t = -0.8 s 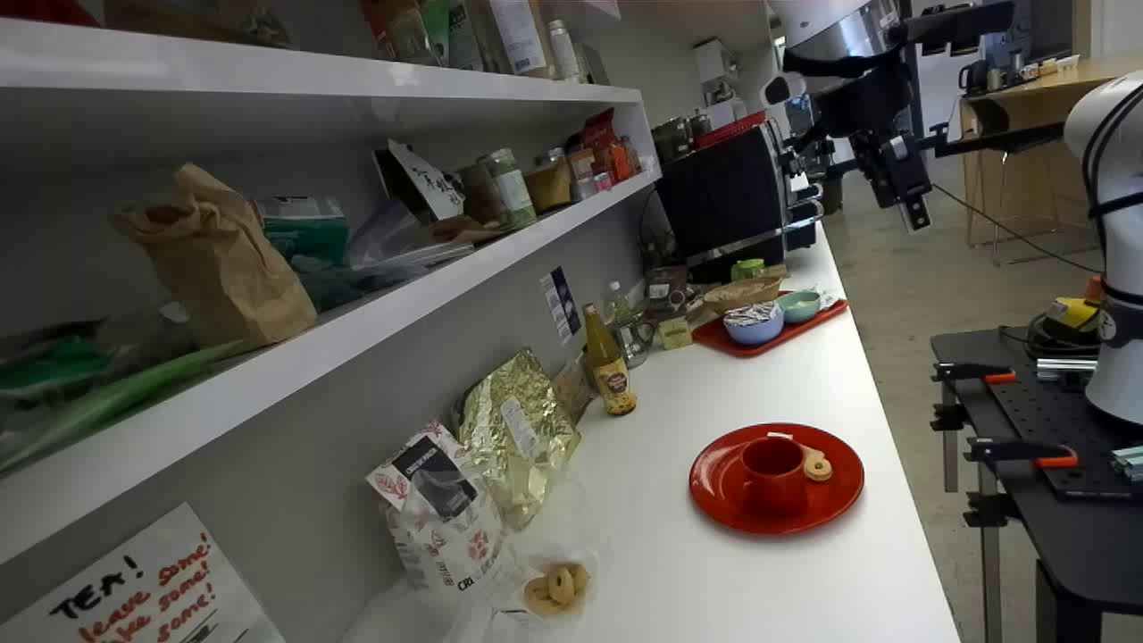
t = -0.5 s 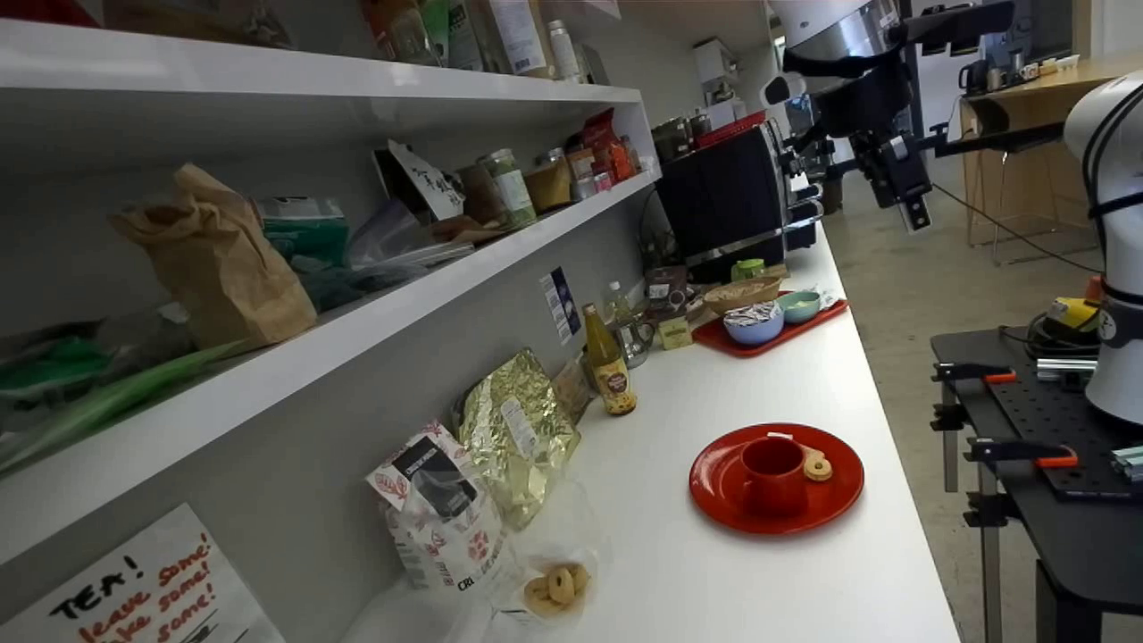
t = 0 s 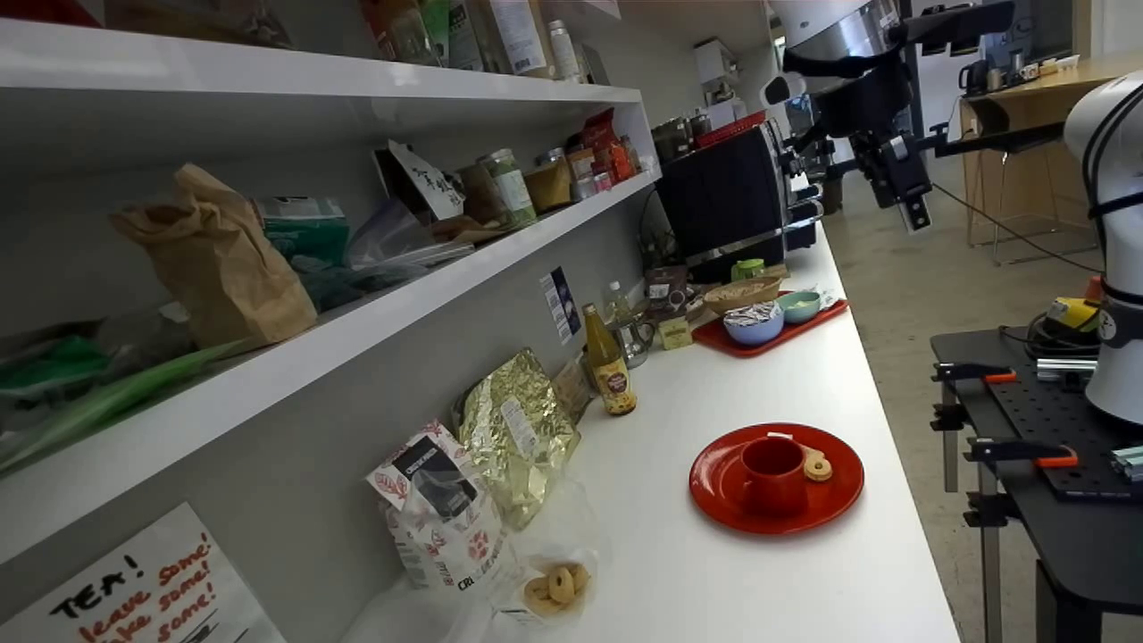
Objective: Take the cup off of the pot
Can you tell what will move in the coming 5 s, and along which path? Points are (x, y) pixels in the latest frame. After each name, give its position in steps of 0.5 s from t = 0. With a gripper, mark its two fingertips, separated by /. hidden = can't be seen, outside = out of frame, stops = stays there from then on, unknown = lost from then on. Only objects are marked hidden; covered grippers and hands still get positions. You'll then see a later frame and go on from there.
red mug: (773, 475) (773, 475) (773, 475) (773, 475) (773, 475) (773, 475) (774, 476) (783, 474) (808, 469) (820, 467) (810, 453)
gripper: (887, 206)/(913, 231) (798, 239)/(802, 261) (781, 319)/(772, 352) (795, 350)/(776, 384) (778, 373)/(751, 405) (788, 407)/(764, 445) (799, 412)/(775, 450) (819, 434)/(802, 465) (830, 451)/(826, 459) (833, 450)/(832, 453) (823, 439)/(821, 442)

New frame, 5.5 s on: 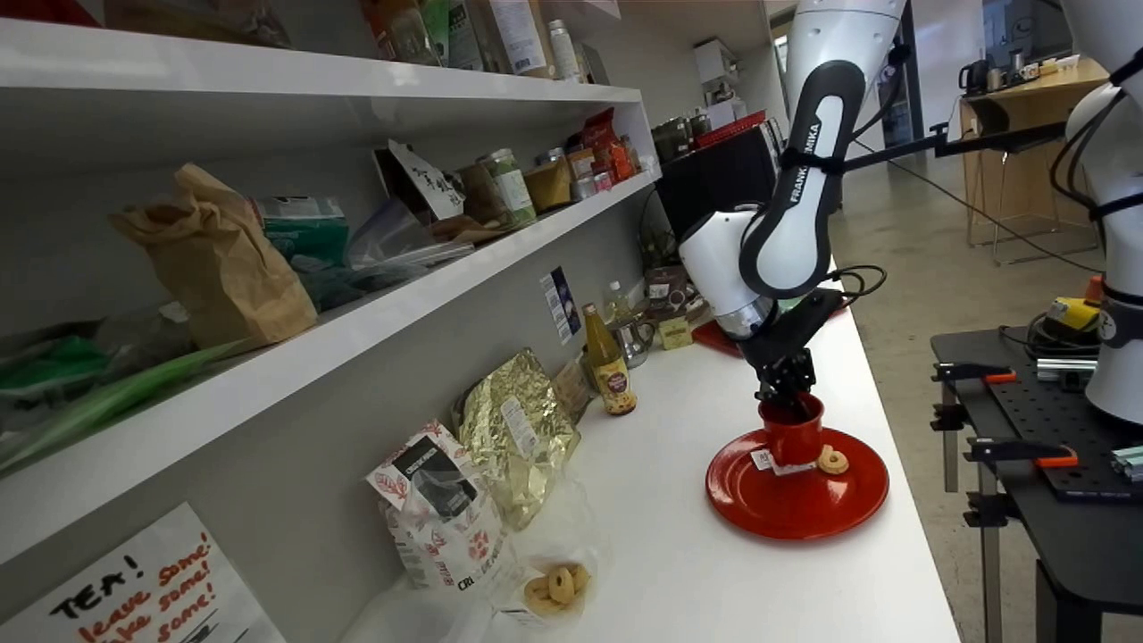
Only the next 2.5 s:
red mug: (793, 430) (798, 379) (818, 363) (823, 373) (828, 384) (816, 396)
gripper: (808, 416)/(806, 418) (817, 367)/(815, 369) (838, 352)/(836, 354) (863, 367)/(860, 369) (855, 374)/(852, 376) (842, 386)/(837, 388)

